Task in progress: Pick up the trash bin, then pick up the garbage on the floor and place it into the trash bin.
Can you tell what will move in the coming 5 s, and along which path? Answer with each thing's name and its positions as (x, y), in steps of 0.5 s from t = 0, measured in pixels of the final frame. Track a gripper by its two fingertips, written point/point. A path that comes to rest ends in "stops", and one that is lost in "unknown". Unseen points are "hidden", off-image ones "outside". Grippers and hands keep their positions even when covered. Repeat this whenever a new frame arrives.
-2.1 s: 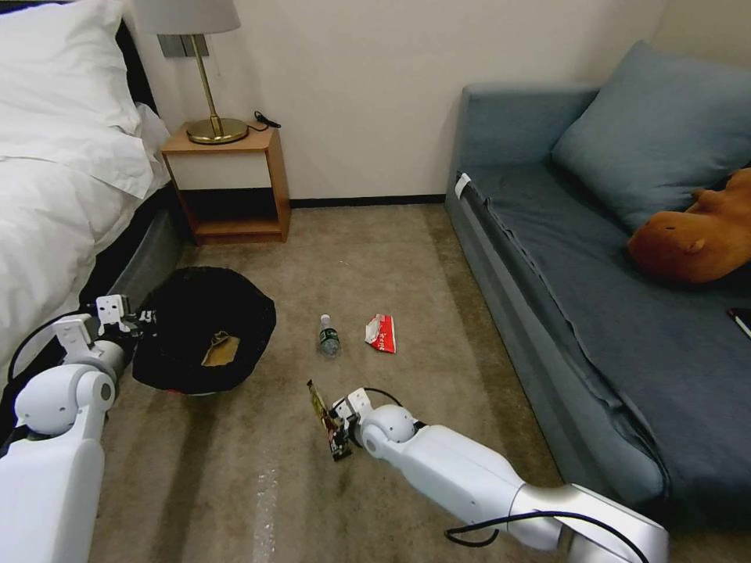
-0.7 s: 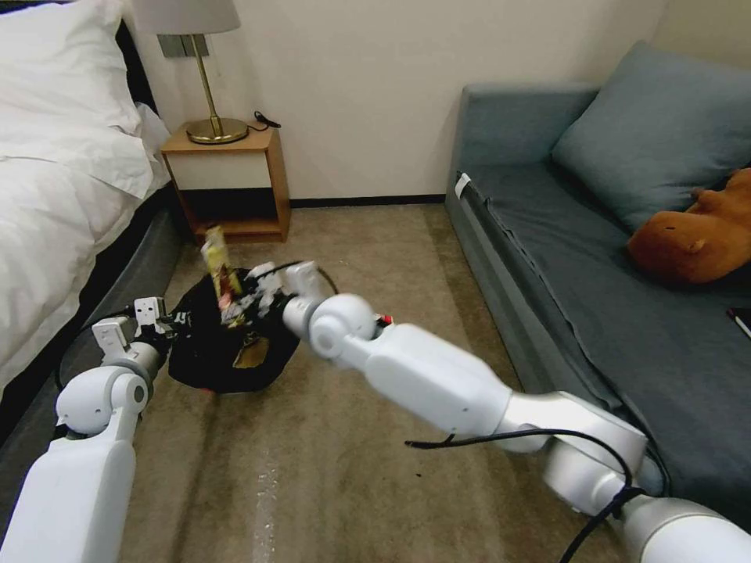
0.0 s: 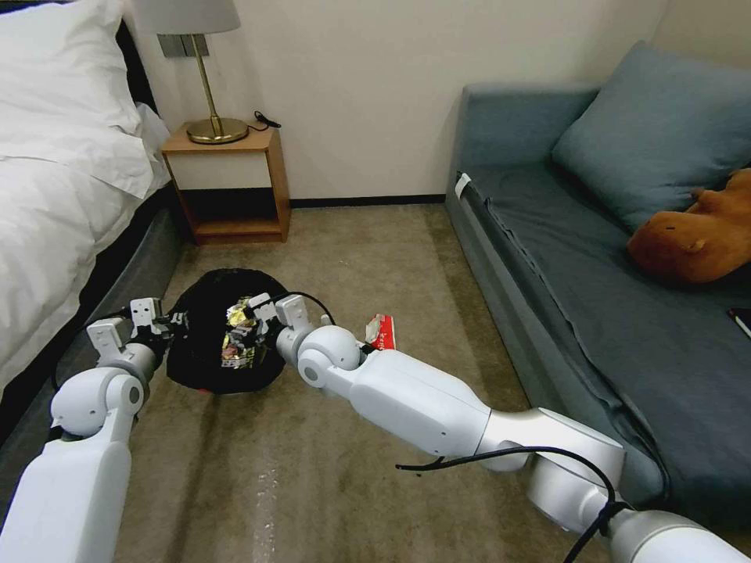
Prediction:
trash bin with black liner: (228, 332) (214, 333) (198, 337) (196, 341) (196, 354) (196, 366) (191, 373) (184, 368) stops
gold foil snack wrapper: (241, 333) (218, 333) (205, 337) (203, 341) (203, 352) (203, 364) (198, 371) (191, 365) stops
robot's left gripper: (187, 307)/(190, 306) (158, 310)/(161, 310) (144, 315)/(147, 314) (142, 319)/(145, 318) (142, 327)/(146, 326) (143, 344)/(147, 343) (139, 348)/(142, 348) (131, 344)/(134, 343) stops
robot's right gripper: (247, 320)/(223, 332) (308, 287)/(268, 299) (366, 313)/(330, 322) (371, 343)/(337, 355) (372, 339)/(338, 351) (372, 335)/(338, 346) (368, 338)/(334, 350) (370, 338)/(336, 351) (369, 343)/(336, 356) stops

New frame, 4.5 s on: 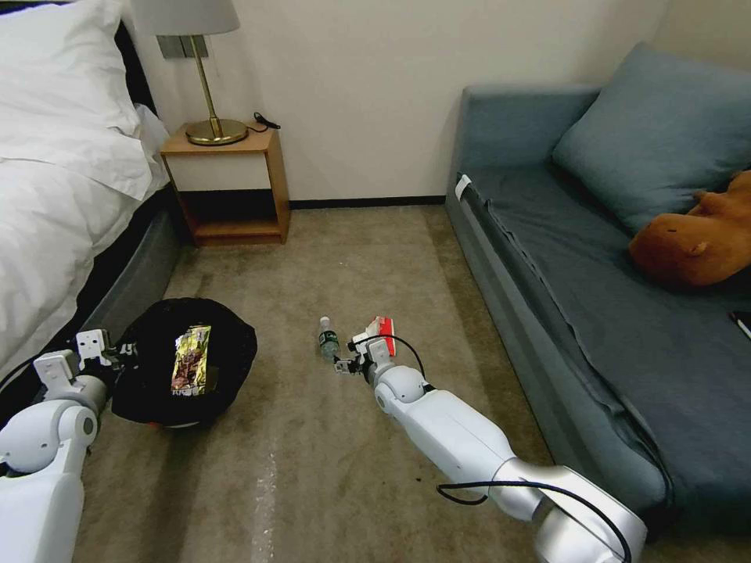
trash bin with black liner: (184, 364) (184, 364) (184, 363) (185, 359) (185, 359) (187, 359) (191, 358) (194, 358) (198, 358) (200, 359) (203, 365)
gold foil snack wrapper: (191, 360) (191, 360) (192, 359) (192, 357) (192, 357) (193, 357) (197, 357) (200, 357) (203, 357) (206, 358) (210, 362)
red and white wrapper: (381, 335) (381, 343) (380, 352) (382, 362) (383, 374) (385, 387) (390, 403) (394, 419) (395, 426) stops
plastic bottle with green label: (329, 339) (327, 347) (325, 356) (324, 367) (324, 380) (326, 394) (328, 408) (330, 422) stops
robot's left gripper: (130, 339)/(134, 339) (131, 340)/(134, 340) (130, 339)/(133, 338) (131, 335)/(135, 335) (132, 335)/(136, 335) (133, 336)/(136, 335) (135, 334)/(139, 334) (139, 335)/(142, 335) (148, 335)/(152, 334) (149, 334)/(152, 334) (153, 339)/(157, 338)
robot's right gripper: (369, 345)/(336, 358) (368, 346)/(335, 360) (366, 348)/(333, 362) (367, 351)/(334, 366) (366, 353)/(333, 367) (367, 354)/(334, 369) (370, 356)/(338, 371) (376, 354)/(344, 369) (402, 362)/(368, 375) (402, 381)/(366, 394) (405, 398)/(369, 411)

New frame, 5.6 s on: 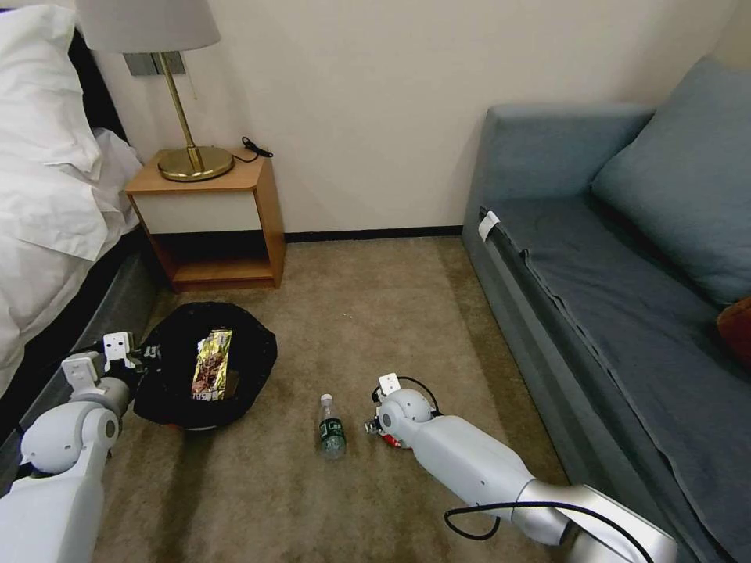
red and white wrapper: (395, 426) (394, 426) (388, 412) (355, 353) (269, 312) (212, 328) (204, 363) (204, 383) (199, 381) (194, 381) (196, 375)
robot's right gripper: (405, 415)/(373, 426) (395, 423)/(383, 426) (388, 418)/(388, 418) (363, 358)/(363, 358) (277, 309)/(276, 310) (212, 353)/(212, 353) (222, 362)/(213, 366) (240, 355)/(206, 370) (266, 322)/(223, 335) (327, 350)/(291, 363) (339, 383)/(304, 399)

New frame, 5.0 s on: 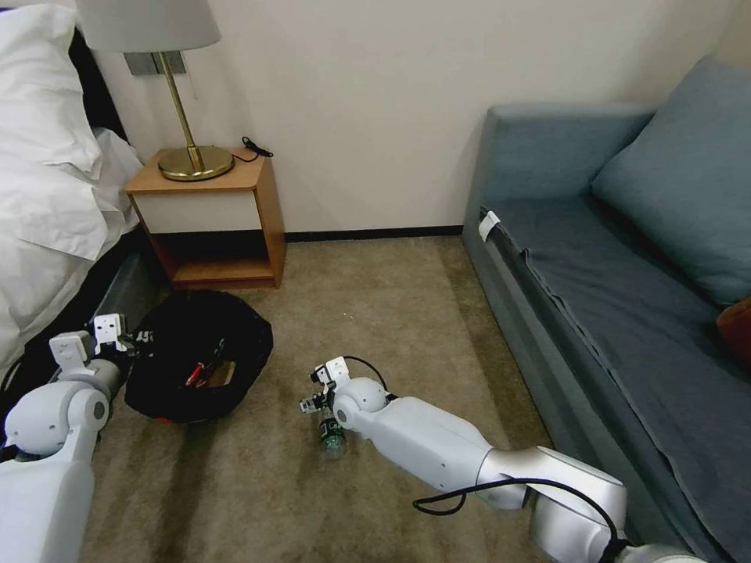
trash bin with black liner: (198, 357) (203, 357) (205, 359) (212, 357) (211, 357) (211, 358) (210, 360) (208, 364) (208, 362) (212, 363) (216, 368)
red and white wrapper: (196, 375) (201, 375) (203, 379) (209, 375) (208, 375) (208, 377) (206, 380) (204, 384) (206, 380) (211, 381) (213, 382)
plastic bottle with green label: (331, 428) (331, 428) (331, 428) (331, 428) (329, 428) (326, 410) (315, 351) (277, 305) (221, 313) (226, 333) (240, 367)
robot's left gripper: (147, 330)/(150, 329) (150, 326)/(154, 325) (154, 330)/(158, 329) (159, 328)/(162, 327) (160, 328)/(163, 328) (160, 328)/(163, 328) (160, 333)/(163, 333) (157, 336)/(160, 335) (160, 333)/(163, 332) (167, 334)/(170, 333) (172, 337)/(175, 336)
robot's right gripper: (339, 383)/(304, 399) (343, 406)/(309, 424) (352, 419)/(319, 439) (349, 429)/(319, 447) (339, 436)/(328, 443) (338, 421)/(331, 425) (319, 351)/(312, 355) (284, 310)/(276, 313) (224, 335)/(215, 339) (243, 337)/(212, 349) (257, 315)/(214, 329)

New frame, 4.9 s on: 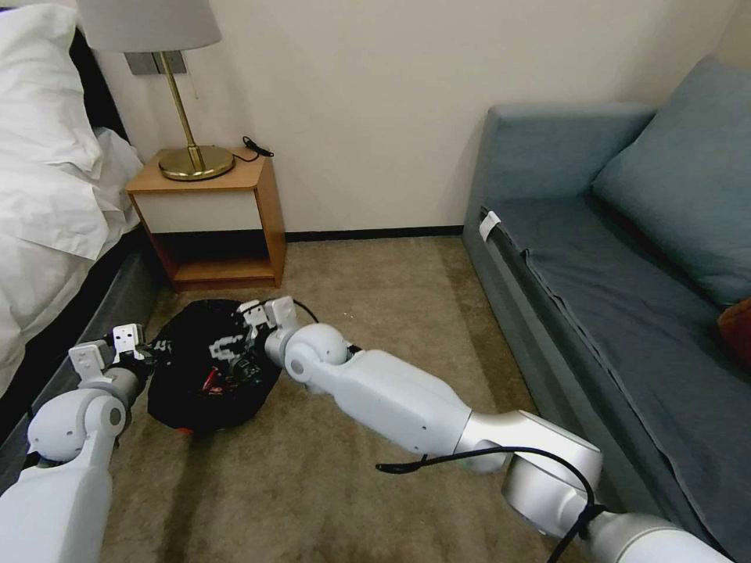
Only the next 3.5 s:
plastic bottle with green label: (239, 366) (242, 371) (245, 375) (232, 381) stops
robot's left gripper: (167, 338)/(170, 337) (175, 345)/(177, 343) (168, 361)/(174, 358) (141, 365)/(172, 353) (99, 330)/(155, 323) (133, 295)/(186, 298) (178, 290)/(227, 295) (178, 290)/(227, 295)
robot's right gripper: (253, 327)/(209, 343) (271, 295)/(228, 306) (271, 303)/(229, 315) (271, 301)/(229, 312) (294, 273)/(253, 279) (380, 273)/(345, 266) (414, 296)/(382, 284) (414, 295)/(381, 283)

